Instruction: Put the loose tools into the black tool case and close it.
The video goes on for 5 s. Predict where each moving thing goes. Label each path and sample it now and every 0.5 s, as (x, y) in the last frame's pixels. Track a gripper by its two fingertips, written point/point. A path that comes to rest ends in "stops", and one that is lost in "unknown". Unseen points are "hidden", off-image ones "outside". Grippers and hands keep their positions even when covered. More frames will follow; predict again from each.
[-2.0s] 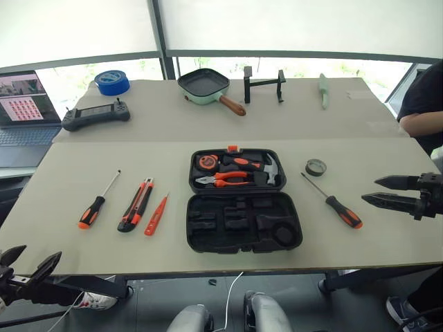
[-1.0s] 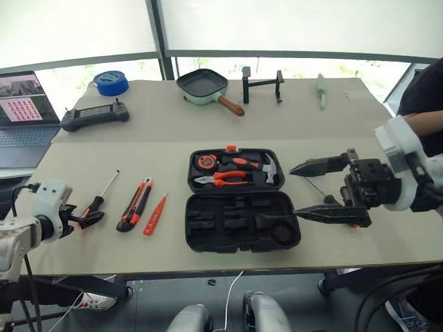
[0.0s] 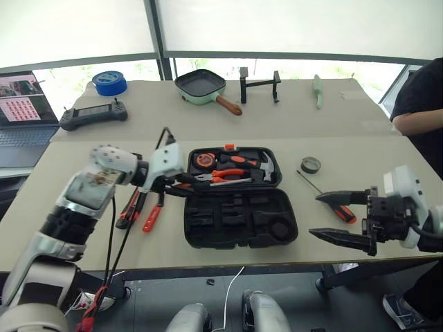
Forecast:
black and orange flathead screwdriver: (204, 184) (220, 198) (225, 198) (229, 198) (225, 197) (225, 196) (224, 196) (219, 196) stops
black and orange Phillips screwdriver: (334, 203) (335, 203) (337, 204) (339, 205) (335, 203) (334, 202) (329, 191) (315, 160) (249, 196) (251, 201) (249, 202)
left gripper: (199, 181)/(198, 193) (210, 195)/(211, 203) (218, 194)/(220, 202) (225, 191)/(227, 200) (221, 168)/(220, 183) (205, 171)/(201, 206) (207, 180)/(204, 214) (198, 190)/(195, 223) (198, 195)/(196, 228) (200, 194)/(197, 227) (200, 189)/(198, 221)
right gripper: (315, 198)/(309, 231) (315, 200)/(306, 233) (314, 198)/(304, 230) (314, 197)/(303, 227) (344, 199)/(325, 221) (377, 208)/(353, 219) (341, 197)/(326, 205) (327, 168)/(325, 177) (262, 192)/(262, 204) (253, 194)/(254, 202) (244, 190)/(243, 195)

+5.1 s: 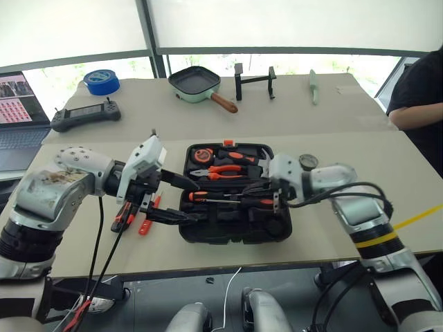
orange voltage tester pen: (150, 216) (149, 216) (148, 218) (154, 214) (153, 214) (165, 210) (195, 207) (213, 207) stops
left gripper: (200, 188)/(198, 221) (180, 191)/(186, 220) (106, 212)/(125, 232) (118, 206)/(139, 221) (137, 213)/(152, 221) (159, 212)/(164, 217) (188, 206)/(190, 212) (205, 202)/(206, 211) (206, 197)/(205, 209) (206, 191)/(205, 207) (214, 199)/(213, 205)
right gripper: (242, 190)/(242, 194) (239, 192)/(238, 199) (246, 162)/(242, 186) (245, 162)/(240, 198) (247, 165)/(240, 200) (253, 170)/(245, 205) (264, 180)/(255, 214) (271, 184)/(261, 218) (270, 187)/(261, 219) stops

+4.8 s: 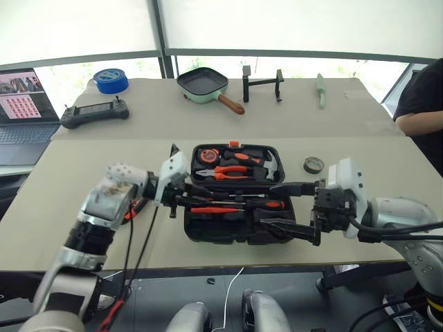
orange and black utility knife: (135, 203) (135, 203) (135, 203) (129, 206) (132, 204) (153, 210) (189, 218) (226, 227) stops
left gripper: (213, 196)/(212, 204) (216, 203)/(215, 207) (215, 204)/(214, 207) (124, 212)/(138, 222) (105, 205)/(125, 222) (134, 207)/(149, 223) (170, 214)/(179, 229) (206, 221)/(208, 234) (211, 223)/(211, 232) (217, 226)/(215, 231) (215, 207)/(213, 221)
right gripper: (269, 189)/(260, 221) (272, 188)/(262, 218) (271, 189)/(262, 218) (256, 180)/(251, 212) (244, 185)/(243, 219) (248, 192)/(245, 226) (260, 199)/(254, 234) (273, 206)/(264, 241) (272, 205)/(263, 238) (271, 204)/(262, 238) (301, 194)/(287, 221)

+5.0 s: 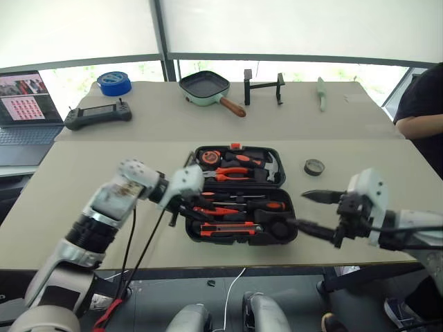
black and orange flathead screwdriver: (226, 196) (219, 196) (219, 196) (219, 196) (219, 196) (219, 196) (220, 204) (220, 211) (221, 218) stops
black and orange Phillips screwdriver: (255, 205) (250, 203) (250, 203) (250, 203) (250, 203) (250, 203) (252, 212) (254, 221) (255, 228) stops
orange voltage tester pen: (218, 211) (210, 212) (210, 212) (212, 211) (213, 210) (213, 210) (212, 219) (212, 227) (213, 234) stops
orange and black utility knife: (228, 230) (221, 229) (221, 229) (223, 229) (224, 228) (224, 228) (223, 238) (223, 247) (225, 256) stops
small black tape roll: (314, 167) (306, 163) (306, 163) (287, 201) (276, 222) (277, 225) (278, 237) (280, 248) (283, 257) stops
black tool case: (241, 197) (234, 196) (234, 196) (234, 196) (234, 196) (234, 196) (236, 203) (237, 211) (239, 217) stops
left gripper: (215, 207)/(213, 221) (212, 163)/(215, 196) (213, 158)/(218, 193) (216, 175)/(215, 213) (219, 184)/(213, 223) (219, 183)/(214, 219) (204, 198)/(200, 222) (188, 213)/(187, 225) (181, 220)/(180, 224) (186, 194)/(185, 198) (194, 182)/(194, 186)
right gripper: (301, 194)/(287, 221) (315, 158)/(298, 176) (298, 163)/(290, 174) (286, 201)/(280, 214) (279, 222)/(275, 238) (274, 216)/(280, 252) (282, 219)/(286, 243) (290, 222)/(292, 233) (296, 219)/(294, 224) (296, 190)/(288, 197) (284, 181)/(281, 186)

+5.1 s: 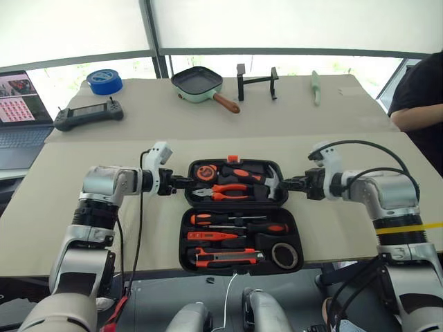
black and orange flathead screwdriver: (221, 219) (221, 216) (227, 188) hidden hidden hidden hidden hidden hidden hidden hidden
black and orange Phillips screwdriver: (255, 228) (255, 223) (260, 192) hidden hidden hidden hidden hidden hidden hidden hidden
orange voltage tester pen: (214, 237) (215, 233) (224, 203) hidden hidden hidden hidden hidden hidden hidden hidden
orange and black utility knife: (226, 257) (228, 253) (236, 218) hidden hidden hidden hidden hidden hidden hidden hidden
small black tape roll: (284, 255) (286, 248) (288, 211) hidden hidden hidden hidden hidden hidden hidden hidden
black tool case: (239, 219) (239, 213) (246, 175) (248, 189) (250, 204) (252, 202) (256, 195) (251, 196) stops
left gripper: (196, 181)/(196, 185) (189, 176)/(189, 181) (193, 151)/(193, 156) (188, 154)/(190, 160) (182, 157)/(186, 165) (205, 168)/(205, 171) (217, 179)/(217, 182) (263, 192)/(262, 196) stops
right gripper: (280, 182)/(280, 186) (278, 177)/(278, 181) (291, 149)/(291, 153) (292, 192)/(291, 196) (293, 235)/(292, 238) (290, 229)/(290, 231) (300, 201)/(300, 203) (298, 206)/(298, 209) (281, 215)/(281, 218) (288, 216)/(288, 219) (280, 209)/(280, 212)

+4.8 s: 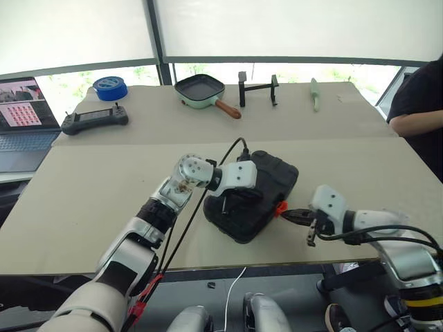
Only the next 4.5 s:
black tool case: (251, 196) (246, 193) (244, 192) (241, 190) (238, 189) (237, 188) (236, 188) (231, 187) stops
left gripper: (264, 194)/(263, 198) (264, 193)/(263, 196) (263, 192)/(263, 196) (261, 191)/(260, 194) (259, 190)/(258, 193) (253, 187)/(252, 190) (242, 179)/(241, 183) (240, 177)/(240, 181) (212, 175)/(215, 187) (174, 174)/(179, 199)
right gripper: (280, 213)/(280, 216) (278, 204)/(278, 207) (283, 199)/(283, 202) (278, 198)/(278, 200) (270, 192)/(270, 195) (273, 190)/(273, 192) (272, 191)/(272, 194) (266, 187)/(266, 190) (287, 179)/(283, 190) (316, 178)/(310, 201)

